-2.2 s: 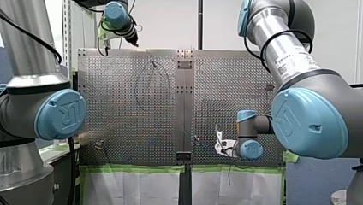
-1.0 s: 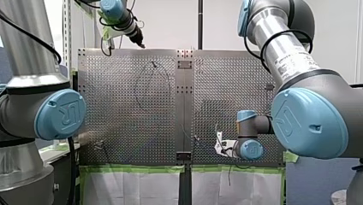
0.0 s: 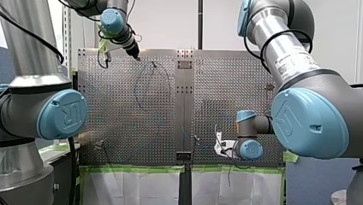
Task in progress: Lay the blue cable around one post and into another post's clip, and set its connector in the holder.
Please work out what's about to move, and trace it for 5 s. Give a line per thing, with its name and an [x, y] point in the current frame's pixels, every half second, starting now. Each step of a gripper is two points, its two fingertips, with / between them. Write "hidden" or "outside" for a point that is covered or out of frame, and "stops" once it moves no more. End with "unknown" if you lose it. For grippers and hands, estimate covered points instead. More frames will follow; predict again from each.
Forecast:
left gripper: [138, 61]/[140, 59] [138, 61]/[140, 60] [137, 61]/[139, 60] [136, 62]/[138, 61] [136, 62]/[138, 61] [136, 62]/[137, 61] [136, 62]/[137, 61] [141, 75]/[143, 73] [148, 91]/[150, 89] [154, 119]/[156, 117] [150, 144]/[153, 131]

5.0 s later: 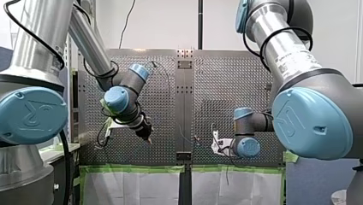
blue cable: [171, 109] [171, 107] [172, 105] stops
left gripper: [150, 144]/[153, 131] [157, 147]/[159, 130] [160, 146]/[160, 130] [159, 140]/[158, 126] [170, 133]/[169, 120] [180, 130]/[178, 116] [185, 130]/[183, 115] [186, 128]/[185, 115] [188, 128]/[187, 115] [192, 129]/[190, 116] [192, 127]/[191, 116]
right gripper: [232, 145]/[232, 143] [230, 135]/[230, 132] [230, 129]/[230, 126] [230, 129]/[230, 127] [230, 129]/[230, 127] [230, 121]/[230, 119] [229, 117]/[229, 115] stops

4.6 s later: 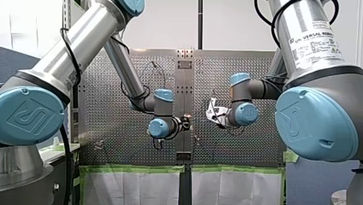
blue cable: [172, 102] [172, 102] [172, 103] [171, 106] [171, 108] [171, 111] stops
left gripper: [192, 129]/[191, 116] [192, 126]/[191, 116] [193, 122]/[193, 119] [189, 129]/[189, 126] [190, 132]/[190, 130] [191, 137]/[191, 135] [192, 141]/[192, 139] [191, 141]/[191, 139] [190, 142]/[190, 139] stops
right gripper: [227, 118]/[227, 116] [228, 118]/[228, 116] [229, 118]/[229, 116] [230, 120]/[230, 118] [230, 129]/[230, 127] [229, 137]/[229, 135] [228, 140]/[228, 138] [229, 140]/[229, 138] [233, 140]/[233, 137] [234, 139]/[234, 137] [236, 138]/[236, 136]

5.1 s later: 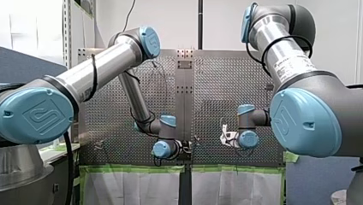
left gripper: [191, 144]/[191, 142] [190, 142]/[190, 140] stops
right gripper: [236, 138]/[236, 136] [236, 138]/[236, 136] [237, 138]/[237, 136] [237, 138]/[237, 136] [238, 138]/[238, 135] [238, 138]/[238, 136] [240, 140]/[240, 138] [241, 139]/[241, 137] [243, 138]/[243, 136] [245, 140]/[245, 137] [246, 140]/[246, 138]

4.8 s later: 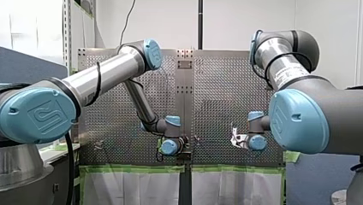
left gripper: [188, 140]/[188, 138] [187, 143]/[188, 138] [187, 145]/[187, 138] [187, 148]/[187, 138] [189, 148]/[190, 137] [189, 149]/[190, 137] [192, 146]/[194, 134] [196, 145]/[197, 133] [197, 145]/[198, 133] [199, 143]/[200, 131] [200, 142]/[202, 128]

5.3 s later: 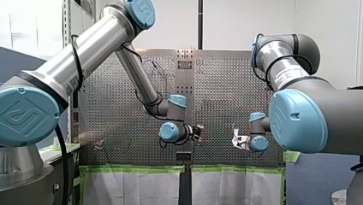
left gripper: [201, 140]/[203, 127] [203, 138]/[204, 123] [192, 129]/[192, 115] [176, 110]/[177, 98] [162, 89]/[163, 79] [147, 74]/[148, 64] [138, 68]/[140, 59] [142, 70]/[142, 63] [148, 72]/[147, 69] [148, 73]/[148, 71] [147, 69]/[147, 67]

